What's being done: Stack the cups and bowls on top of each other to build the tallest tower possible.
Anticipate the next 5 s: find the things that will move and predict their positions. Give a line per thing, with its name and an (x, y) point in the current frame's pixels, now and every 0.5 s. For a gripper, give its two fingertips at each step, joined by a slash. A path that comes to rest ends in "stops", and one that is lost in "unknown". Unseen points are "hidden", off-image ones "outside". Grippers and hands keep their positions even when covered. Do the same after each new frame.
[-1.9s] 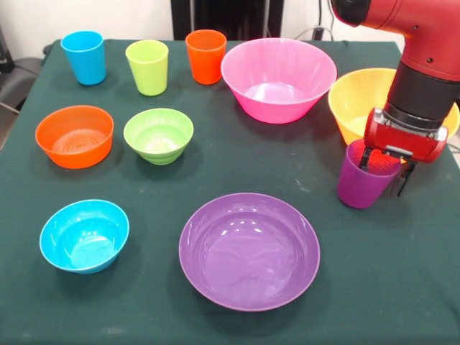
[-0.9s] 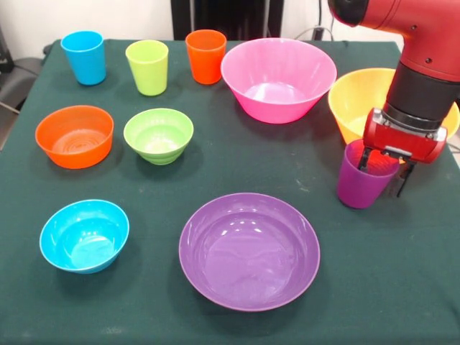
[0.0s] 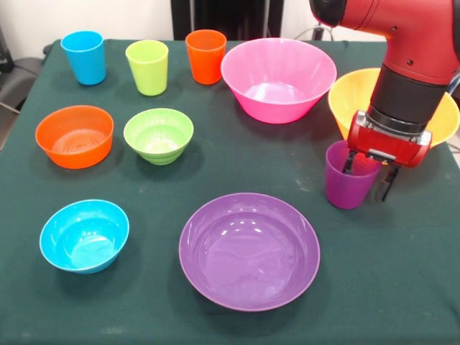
purple cup: (352, 175) (353, 175) (352, 176) (346, 181) (344, 182) (345, 181) (350, 175) (349, 163) (332, 163) (345, 155) (344, 154)
red robot gripper: (341, 186)/(380, 201) (342, 187)/(382, 201) (345, 187)/(385, 200) (356, 189)/(377, 195) (359, 190)/(374, 194) (361, 188)/(375, 193) (366, 181)/(380, 187) (365, 170)/(379, 177) (349, 172)/(364, 178) (364, 165)/(381, 172) (365, 165)/(385, 173)

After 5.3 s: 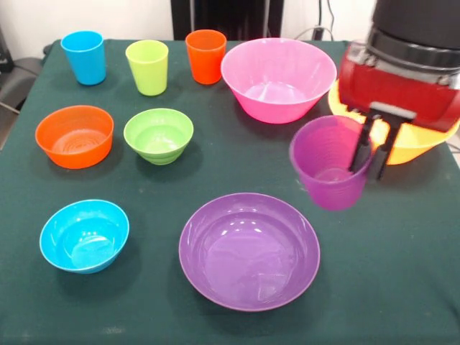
purple cup: (331, 162) (269, 177) (240, 194) (230, 213) (225, 228) (221, 229) (213, 226) (207, 226) (209, 226) (214, 227) (213, 227)
wide purple bowl: (249, 252) (249, 252) (249, 252) (249, 252) (249, 252) (248, 251) (244, 249) (240, 247) stops
red robot gripper: (354, 172)/(374, 180) (287, 190)/(306, 199) (256, 208)/(275, 217) (246, 227)/(264, 235) (240, 241)/(258, 249) (235, 241)/(251, 250) (226, 239)/(242, 247) (220, 239)/(236, 247) (214, 241)/(240, 252) (206, 243)/(248, 257) (206, 241)/(249, 256)

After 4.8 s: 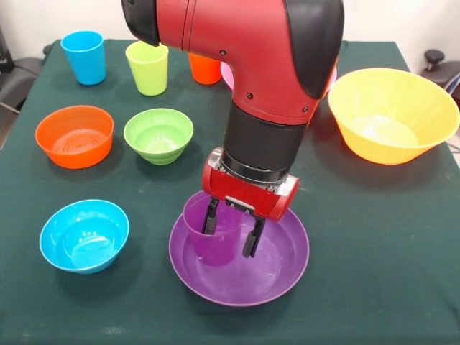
red robot gripper: (206, 243)/(248, 257) (207, 239)/(250, 253) (213, 230)/(257, 248) (218, 227)/(264, 246) (224, 205)/(272, 222) (225, 178)/(277, 197) (225, 154)/(276, 173) (216, 137)/(262, 155) (191, 129)/(232, 146) (172, 120)/(210, 137) (171, 115)/(209, 131)

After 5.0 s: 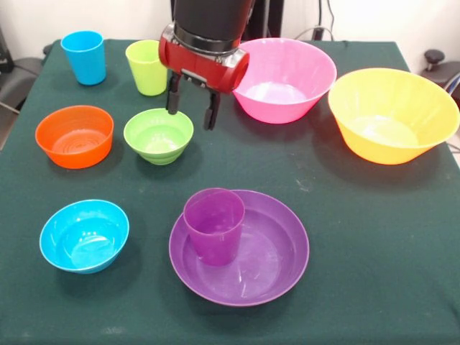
red robot gripper: (171, 114)/(208, 130) (176, 87)/(213, 102) (173, 62)/(209, 77) (155, 49)/(189, 63) (146, 44)/(180, 58) (150, 50)/(184, 62) (151, 62)/(186, 74) (146, 76)/(180, 86) (147, 76)/(180, 85) (149, 66)/(184, 75) (141, 52)/(175, 62)

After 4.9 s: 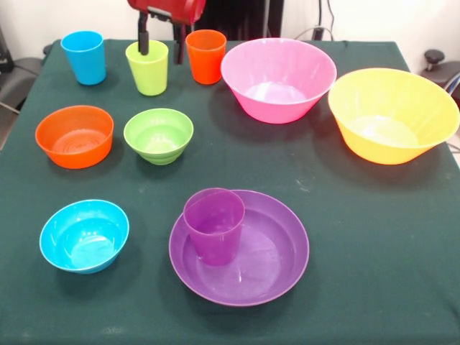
red robot gripper: (144, 55)/(178, 65) (136, 45)/(168, 55) (144, 50)/(176, 59) (154, 64)/(186, 71) (165, 74)/(196, 80) (156, 58)/(188, 64) (135, 30)/(167, 38) (126, 14)/(158, 23) (135, 18)/(166, 25) (143, 29)/(174, 35) (152, 39)/(181, 43)

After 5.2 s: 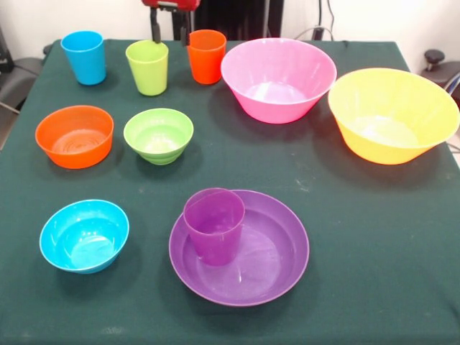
light green cup: (148, 68) (148, 67) (149, 67) (152, 62) (151, 58) (150, 59) (150, 56) (150, 43) (156, 34) (189, 38) (213, 48)
red robot gripper: (157, 43)/(185, 46) (153, 50)/(181, 52) (152, 57)/(180, 60) (159, 59)/(186, 62) (164, 58)/(176, 60) (162, 57)/(174, 60) (161, 50)/(171, 52) (161, 37)/(171, 40) (168, 28)/(179, 30) (204, 31)/(216, 34) (231, 40)/(243, 44)

